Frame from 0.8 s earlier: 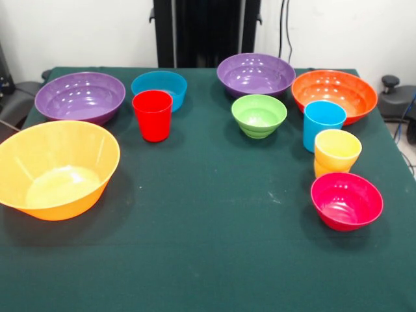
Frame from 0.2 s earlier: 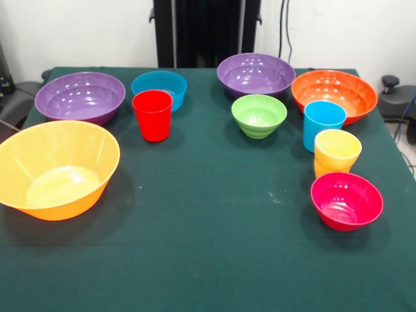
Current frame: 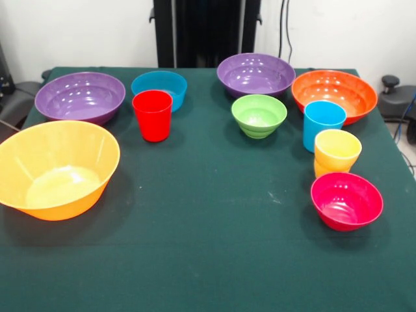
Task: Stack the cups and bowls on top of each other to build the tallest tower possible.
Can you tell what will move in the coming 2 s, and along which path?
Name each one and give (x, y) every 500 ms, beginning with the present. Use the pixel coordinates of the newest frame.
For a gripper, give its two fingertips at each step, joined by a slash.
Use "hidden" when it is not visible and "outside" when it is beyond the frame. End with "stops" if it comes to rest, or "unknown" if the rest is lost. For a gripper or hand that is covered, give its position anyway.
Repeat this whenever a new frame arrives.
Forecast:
gripper: outside outside outside (245, 1)/(226, 1) (244, 3)/(226, 3)

